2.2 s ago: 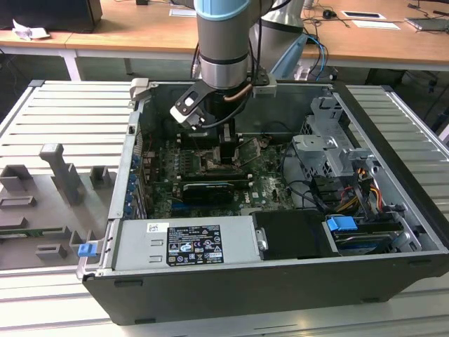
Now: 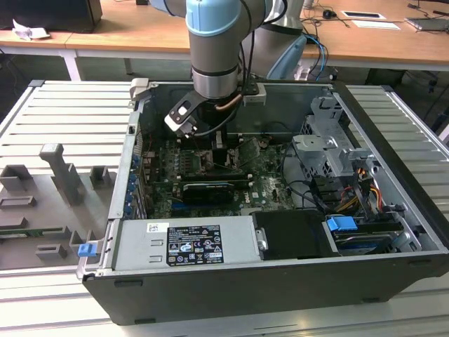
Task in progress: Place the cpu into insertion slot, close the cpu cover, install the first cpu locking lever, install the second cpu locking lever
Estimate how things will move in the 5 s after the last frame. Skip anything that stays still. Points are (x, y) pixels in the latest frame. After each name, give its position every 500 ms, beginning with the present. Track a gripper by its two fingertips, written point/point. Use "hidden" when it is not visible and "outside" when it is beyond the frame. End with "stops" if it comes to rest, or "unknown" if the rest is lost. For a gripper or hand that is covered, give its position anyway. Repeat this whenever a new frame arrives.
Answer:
gripper: (220, 170)/(218, 156) (219, 171)/(218, 157) (219, 171)/(218, 157) (219, 172)/(218, 156) (220, 171)/(218, 154) (220, 164)/(219, 158) (219, 160)/(219, 160) stops

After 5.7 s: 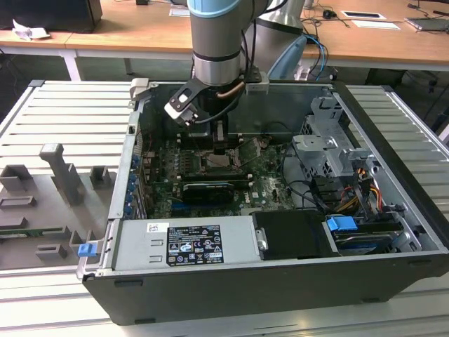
gripper: (220, 156)/(220, 156) (220, 156)/(220, 156) (222, 156)/(222, 156) (223, 155)/(223, 155) (223, 154)/(223, 154) (223, 153)/(223, 153) (223, 152)/(223, 152) (224, 152)/(224, 152) stops

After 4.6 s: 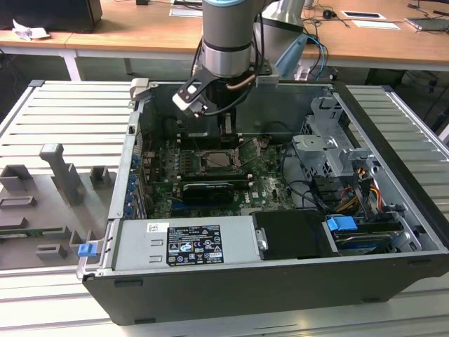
gripper: (225, 149)/(225, 149) (225, 148)/(225, 148) (226, 143)/(226, 143) (226, 142)/(226, 141) (226, 140)/(226, 139) (228, 139)/(228, 139) (229, 139)/(229, 139) (229, 139)/(229, 139) (230, 139)/(230, 139) stops

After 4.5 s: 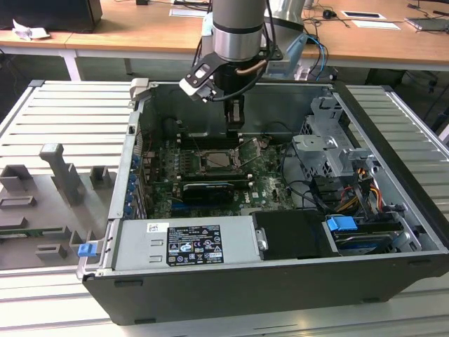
gripper: (231, 139)/(231, 139) (233, 139)/(233, 139) (235, 139)/(235, 139) (237, 139)/(237, 139) (239, 139)/(239, 139) (240, 139)/(240, 139) (242, 139)/(242, 139) (244, 139)/(244, 139) (245, 139)/(245, 139) stops

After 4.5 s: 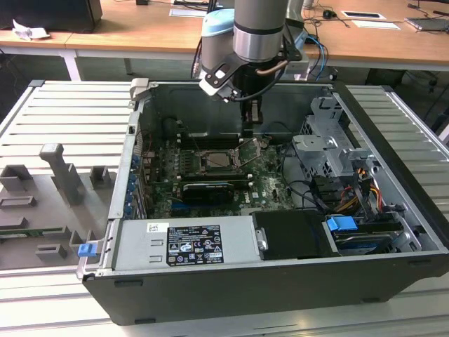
gripper: (247, 139)/(247, 139) (248, 139)/(248, 139) (249, 139)/(249, 139) (250, 139)/(250, 139) (252, 139)/(252, 139) (253, 139)/(253, 139) (257, 139)/(257, 139) (260, 139)/(259, 138) (262, 139)/(262, 138) (265, 139)/(265, 138) (268, 138)/(268, 138)

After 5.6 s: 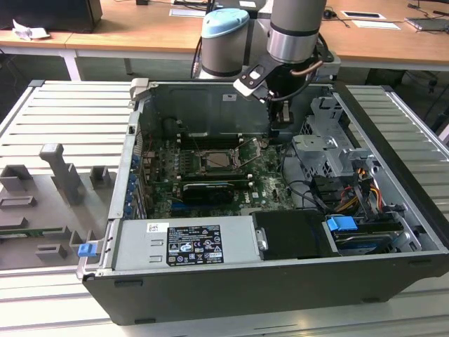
gripper: (272, 138)/(272, 138) (275, 139)/(275, 138) (274, 140)/(274, 140) (274, 141)/(274, 141) (273, 145)/(273, 145) (271, 148)/(271, 147) (270, 148)/(270, 148) (265, 148)/(265, 148) (258, 149)/(258, 148) stops

